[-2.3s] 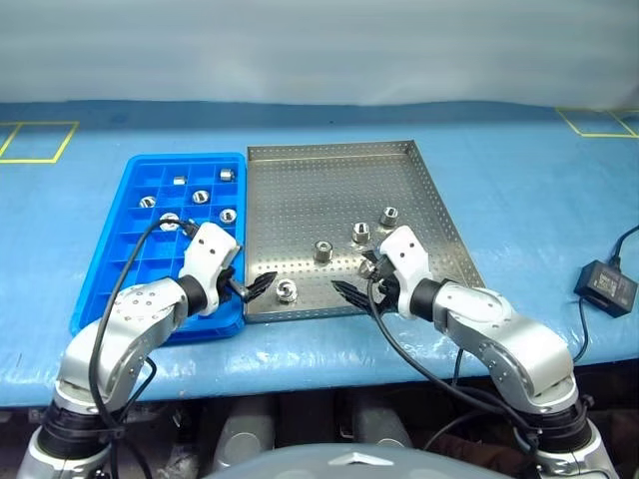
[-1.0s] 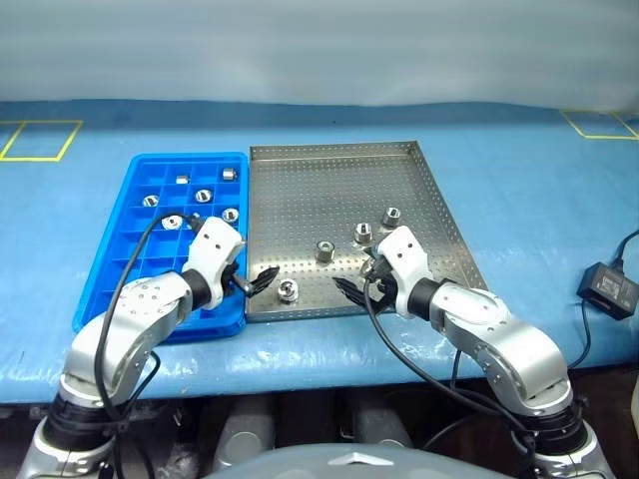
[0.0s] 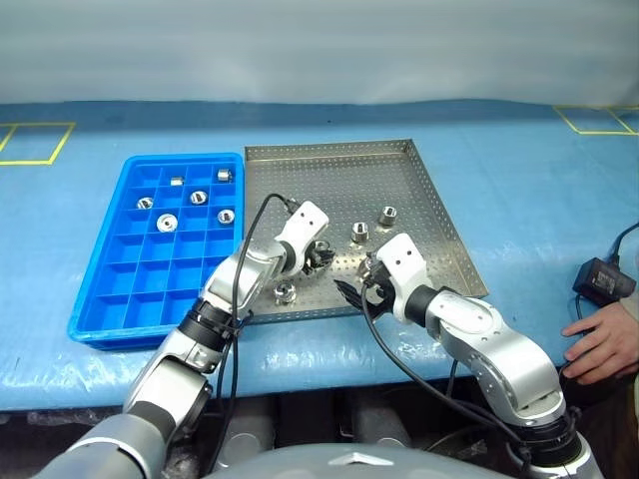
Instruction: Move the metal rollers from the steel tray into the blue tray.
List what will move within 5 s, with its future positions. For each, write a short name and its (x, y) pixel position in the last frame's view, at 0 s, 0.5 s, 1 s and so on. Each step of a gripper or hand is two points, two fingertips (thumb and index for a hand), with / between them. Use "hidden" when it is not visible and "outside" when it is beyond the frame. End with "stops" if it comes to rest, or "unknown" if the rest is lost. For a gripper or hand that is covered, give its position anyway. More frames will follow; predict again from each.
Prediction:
metal roller: (321, 250) (239, 220) (158, 222) (137, 242) hidden hidden hidden (132, 247) (139, 243) (146, 240) hidden
metal roller: (285, 292) (285, 291) (289, 289) (290, 289) (285, 289) (284, 290) (283, 290) (275, 288) (235, 278) (195, 269) hidden
metal roller: (368, 267) hidden (378, 269) (375, 268) hidden hidden hidden hidden hidden hidden (382, 269)
metal roller: (387, 216) (388, 216) (394, 218) (393, 219) (388, 217) (388, 216) (387, 216) (388, 216) (393, 218) (399, 219) (401, 221)
left gripper: (316, 242)/(335, 254) (233, 215)/(253, 218) (150, 218)/(172, 216) (122, 228)/(155, 226) (236, 181)/(281, 204) (251, 219)/(286, 239) (267, 257)/(291, 275) (268, 277)/(288, 291) (226, 267)/(249, 275) (185, 258)/(210, 259) (158, 243)/(208, 243)
right gripper: (333, 280)/(366, 253) (307, 278)/(339, 247) (272, 284)/(301, 246) (265, 290)/(293, 252) (318, 287)/(348, 256) (318, 287)/(350, 257) (318, 286)/(351, 258) (316, 286)/(349, 258) (306, 287)/(338, 258) (296, 288)/(326, 257) (299, 274)/(332, 247)
hand on the left: (562, 332)/(565, 356) (559, 334)/(564, 360) (559, 340)/(566, 370) (554, 339)/(564, 373) (549, 334)/(559, 368) (548, 334)/(558, 367) (548, 333)/(558, 367) (548, 333)/(558, 367) (553, 339)/(563, 374) (558, 345)/(568, 380) (559, 346)/(569, 381)

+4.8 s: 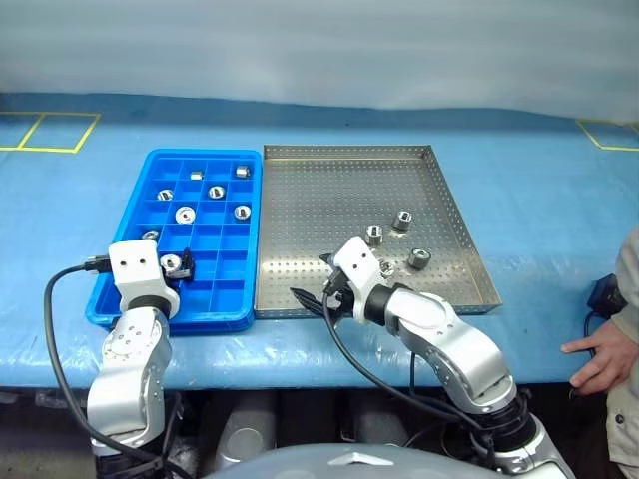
metal roller: (151, 237) hidden (133, 246) (135, 245) (148, 240) (189, 220) (218, 209) (224, 207) (206, 213) (152, 235) (124, 250)
metal roller: (171, 263) hidden (155, 276) (156, 275) (167, 269) (201, 249) (223, 240) (235, 237) (219, 243) (172, 264) (147, 279)
metal roller: (373, 236) (368, 233) (362, 231) (339, 221) (290, 209) (248, 238) (240, 238) (260, 214) (269, 224) hidden (186, 246)
metal roller: (383, 269) hidden hidden hidden hidden (427, 291) (438, 297) (442, 300) (428, 293) (385, 274) (365, 265)
metal roller: (402, 221) hidden hidden hidden (402, 221) (442, 236) (472, 248) (479, 252) (461, 243) (410, 221) (381, 214)
metal roller: (418, 258) (414, 256) (409, 254) (408, 253) (420, 259) (456, 278) (483, 293) (488, 297) (482, 293) hidden (400, 252)
left gripper: (160, 252)/(187, 249) (199, 250)/(244, 259) (266, 262)/(304, 286) (265, 251)/(305, 274) (199, 230)/(248, 236) (134, 268)/(192, 262) (126, 270)/(186, 265) (168, 250)/(225, 254) (217, 244)/(268, 258) (279, 226)/(317, 257) (329, 236)/(356, 267)
right gripper: (290, 288)/(319, 256) (313, 263)/(344, 241) (337, 244)/(363, 232) (329, 227)/(349, 217) (281, 214)/(300, 202) (238, 246)/(257, 232) (231, 246)/(250, 232) (252, 221)/(271, 208) (272, 220)/(297, 207) (338, 201)/(374, 192) (379, 239)/(417, 234)
hand on the left: (561, 348)/(571, 383) (556, 342)/(566, 377) (551, 336)/(562, 371) (551, 336)/(562, 371) (563, 351)/(572, 386) (599, 397)/(603, 435) (623, 434)/(629, 469) (628, 443)/(635, 477) (613, 421)/(620, 458) (569, 357)/(578, 395) (545, 329)/(556, 363)

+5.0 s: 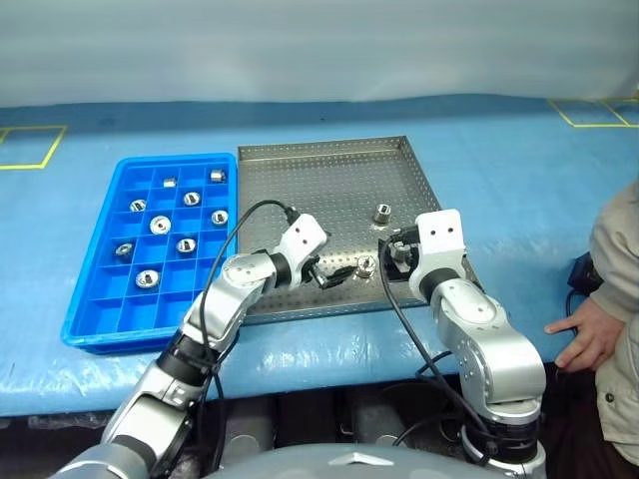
metal roller: (124, 250) (119, 254) (116, 256) (135, 246) (154, 235) (163, 230) (152, 235) (146, 238) (142, 241) (156, 233) (167, 228)
metal roller: (147, 279) (143, 282) (141, 284) (157, 274) (174, 264) (181, 259) (170, 265) (165, 268) (161, 270) (172, 264) (182, 258)
metal roller: (186, 246) (183, 250) (180, 253) (197, 246) (214, 239) (221, 235) (210, 237) (205, 240) (201, 242) (212, 237) (222, 234)
metal roller: (365, 265) (360, 263) (350, 247) (267, 260) (184, 273) (140, 292) (130, 301) (125, 305) (122, 308) (132, 300) (141, 293)
metal roller: (381, 214) (377, 212) (374, 212) (391, 217) (408, 222) (416, 225) (408, 221) hidden hidden hidden (253, 232)
metal roller: (400, 252) (396, 250) (393, 249) (409, 256) (424, 262) (433, 265) hidden hidden hidden hidden (436, 265)
left gripper: (329, 236)/(356, 267) (342, 244)/(366, 266) (342, 241)/(363, 255) (258, 254)/(280, 264) (173, 268)/(197, 272) (136, 262)/(180, 263) (239, 233)/(285, 247) (268, 244)/(311, 265) (291, 253)/(332, 278) (238, 254)/(284, 271) (198, 254)/(247, 264)
right gripper: (379, 239)/(417, 234) (379, 244)/(418, 237) (375, 243)/(414, 237) (328, 255)/(364, 242) (281, 266)/(314, 248) (269, 256)/(303, 238) (339, 198)/(377, 192) (363, 207)/(394, 205) (383, 217)/(405, 216) (305, 225)/(325, 217) (244, 237)/(262, 224)
hand on the left: (545, 329)/(556, 363) (541, 324)/(553, 358) (538, 321)/(550, 355) (553, 339)/(564, 374) (567, 357)/(577, 394) (574, 365)/(583, 403) (566, 354)/(576, 391) (563, 349)/(573, 386) (560, 345)/(570, 382) (571, 359)/(580, 396) (580, 369)/(588, 408)

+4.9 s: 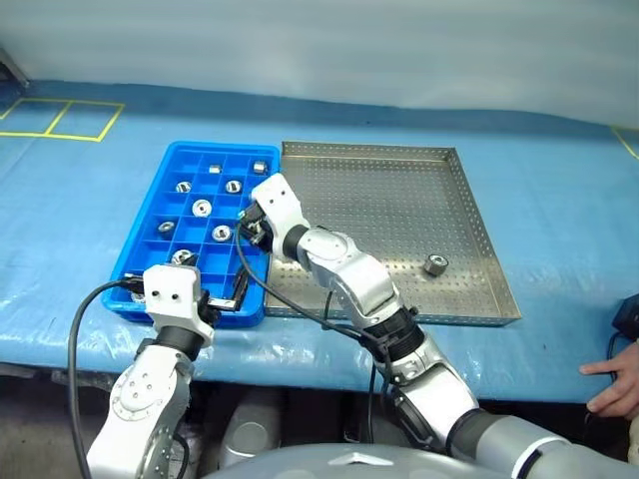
metal roller: (167, 228) (168, 228) (159, 232) (119, 253) (101, 266) (122, 254) (142, 242) (181, 223) (220, 208) (219, 209) (194, 216)
metal roller: (182, 258) (184, 257) (175, 262) (141, 283) (125, 296) (143, 285) (161, 273) hidden (229, 239) (228, 240) (207, 247)
metal roller: (222, 234) (223, 234) (215, 236) (181, 250) (164, 259) (182, 251) (200, 242) (219, 236) hidden (265, 219) (231, 209)
metal roller: (141, 293) (143, 293) (136, 297) (102, 326) (87, 342) (104, 326) (122, 311) (156, 286) (191, 264) (189, 265) (169, 276)
metal roller: (252, 226) (257, 255) (243, 262) (209, 280) (199, 286) (215, 279) (231, 271) (246, 267) hidden hidden (271, 260)
metal roller: (435, 264) (436, 265) (428, 262) (396, 249) (384, 244) (341, 230) (298, 215) (261, 234) (253, 269) hidden (234, 284)
left gripper: (197, 254)/(246, 264) (205, 250)/(254, 262) (242, 235)/(289, 253) (318, 235)/(354, 263) (339, 259)/(371, 296) (290, 247)/(328, 272) (240, 235)/(285, 248) (194, 248)/(247, 256) (190, 268)/(244, 276) (215, 257)/(265, 269) (237, 262)/(285, 280)
right gripper: (243, 232)/(261, 219) (248, 261)/(267, 247) (289, 227)/(321, 209) (375, 234)/(413, 230) (373, 246)/(397, 241) (331, 233)/(352, 224) (288, 219)/(308, 207) (251, 239)/(271, 225) (242, 272)/(265, 257) (249, 266)/(281, 244) (268, 274)/(301, 246)
hand on the left: (580, 369)/(588, 407) (581, 370)/(589, 409) (575, 361)/(583, 400) (541, 324)/(553, 359) (523, 309)/(538, 342) (543, 328)/(555, 363) (562, 346)/(571, 383) (568, 363)/(568, 387) (495, 327)/(481, 321) (286, 209)/(274, 199) (227, 223)/(223, 204)

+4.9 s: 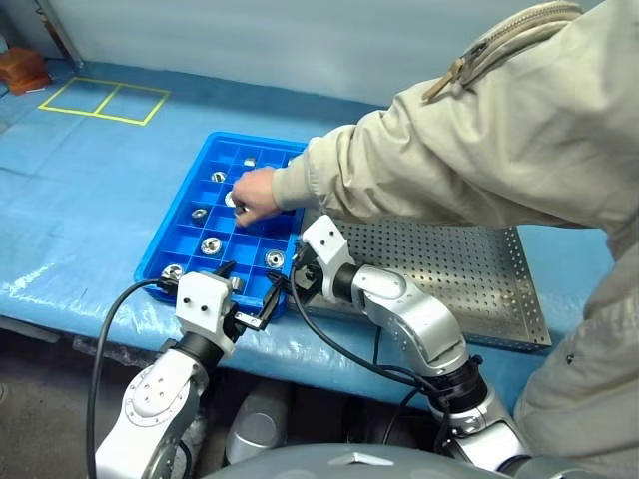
metal roller: (199, 215) (175, 224) (163, 230) (161, 231) (161, 231) (161, 231) (161, 231) (161, 231) (161, 231) (158, 232) (155, 234)
metal roller: (211, 246) (193, 251) (183, 256) (181, 257) (181, 257) (181, 257) (181, 257) (181, 257) hidden (178, 259) (176, 261)
metal roller: (241, 209) (192, 213) (255, 205) hidden hidden (592, 291) (492, 273) (412, 258) (415, 262) hidden (410, 261)
metal roller: (173, 273) (152, 287) (140, 295) (138, 296) (138, 296) (138, 296) (138, 296) (138, 296) (138, 296) (136, 299) (133, 301)
metal roller: (275, 259) (256, 264) (246, 265) (241, 238) (320, 216) (357, 234) (357, 234) (357, 234) (357, 234) (354, 232) (346, 235)
metal roller: (234, 284) hidden hidden hidden hidden hidden hidden hidden hidden hidden (200, 300)
left gripper: (235, 261)/(283, 278) (247, 264)/(293, 284) (254, 264)/(297, 288) (255, 263)/(298, 288) (256, 264)/(298, 288) (256, 265)/(298, 289) (256, 265)/(298, 290) (257, 265)/(299, 290) (260, 241)/(306, 263) (271, 252)/(316, 276) (272, 263)/(315, 288)
right gripper: (268, 273)/(301, 245) (271, 276)/(304, 248) (274, 274)/(308, 248) (275, 274)/(309, 247) (275, 275)/(309, 248) (275, 276)/(309, 249) (276, 277)/(310, 250) (277, 277)/(310, 250) (291, 270)/(323, 245) (324, 229)/(361, 218) (333, 232)/(360, 224)
hand on the left: (238, 223)/(234, 203) (184, 227)/(183, 210) (252, 219)/(245, 204) (244, 218)/(234, 206) (313, 215)/(312, 202) (368, 255)/(363, 236) (447, 307)/(436, 292) (573, 440)/(552, 429) (598, 399)/(590, 413) (606, 379)/(604, 403) (602, 376)/(603, 397)

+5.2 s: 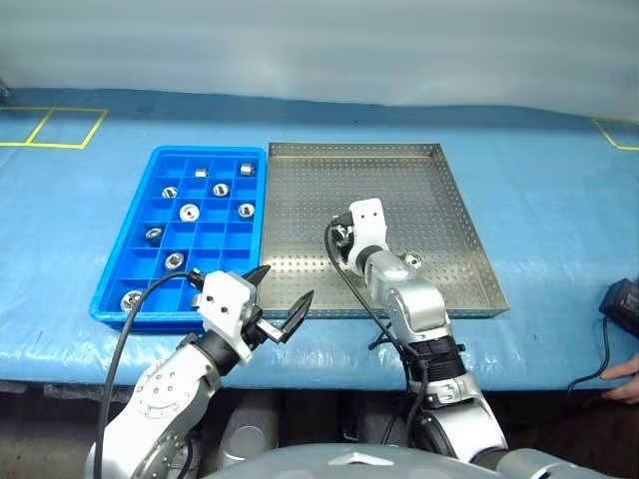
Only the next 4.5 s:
metal roller: (154, 235) (175, 226) (201, 216) (227, 206) (190, 223) (144, 245) (106, 264) (97, 270) (105, 265) (120, 254)
metal roller: (175, 261) (193, 254) (216, 244) (239, 235) (206, 251) (166, 271) (132, 289) (125, 295) (132, 290) (145, 280)
metal roller: (410, 261) (429, 271) (451, 284) (474, 296) (443, 282) (404, 265) (372, 250) (364, 243) (315, 216) (251, 189)
metal roller: (132, 301) (150, 290) (173, 276) (197, 261) (165, 284) (125, 313) (91, 338) (85, 346) (91, 340) (104, 327)
metal roller: (342, 237) (314, 226) (288, 219) (263, 212) (237, 226) (201, 241) (170, 254) (163, 258) (170, 255) (184, 249)
metal roller: (200, 300) (216, 294) (236, 286) (256, 278) (229, 293) (195, 310) (166, 326) (161, 331) (159, 332) hidden
left gripper: (271, 265)/(313, 290) (241, 264)/(288, 281) (208, 263)/(259, 271) (176, 261)/(231, 261) (227, 249)/(273, 258) (288, 235)/(326, 255) (341, 227)/(369, 254) (354, 234)/(373, 252) (307, 210)/(328, 218) (241, 184)/(266, 187)
right gripper: (333, 241)/(354, 232) (305, 231)/(325, 220) (280, 225)/(299, 212) (255, 219)/(273, 205) (291, 224)/(319, 212) (337, 232)/(372, 224) (372, 241)/(411, 236) (366, 252)/(404, 244) (342, 261)/(378, 248) (310, 260)/(342, 245)
hand on the left: (601, 375)/(603, 395) outside outside outside outside outside (559, 326)/(566, 344) (552, 318)/(560, 335) (558, 324)/(568, 341) (570, 337)/(584, 355)

